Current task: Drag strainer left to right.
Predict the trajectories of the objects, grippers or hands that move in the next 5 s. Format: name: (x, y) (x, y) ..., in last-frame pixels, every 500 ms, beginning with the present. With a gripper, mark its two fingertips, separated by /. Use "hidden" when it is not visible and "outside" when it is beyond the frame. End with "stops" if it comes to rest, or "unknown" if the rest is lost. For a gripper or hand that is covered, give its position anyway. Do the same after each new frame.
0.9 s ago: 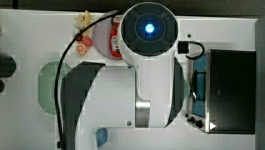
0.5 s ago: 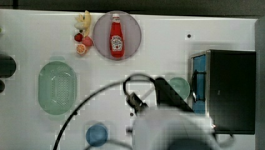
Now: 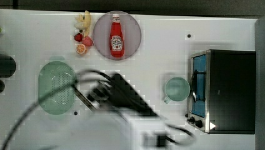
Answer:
green oval strainer: (58, 88) (58, 88) (58, 88) (62, 91) (65, 91) (74, 89) (91, 87) (113, 87) (135, 88) (144, 88) (146, 88)
gripper: (131, 119)/(108, 93) (75, 107)/(64, 88) (56, 106)/(52, 87) (58, 93)/(57, 76) (78, 100)/(78, 84) (86, 100)/(86, 83) (104, 96)/(106, 79) (129, 97)/(131, 80) (145, 96)/(148, 80) (157, 95)/(158, 79) (151, 101)/(148, 84)

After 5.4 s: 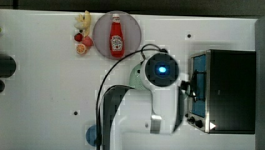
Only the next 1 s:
gripper: (158, 91)/(147, 71) (173, 102)/(151, 75) (175, 108)/(152, 83)

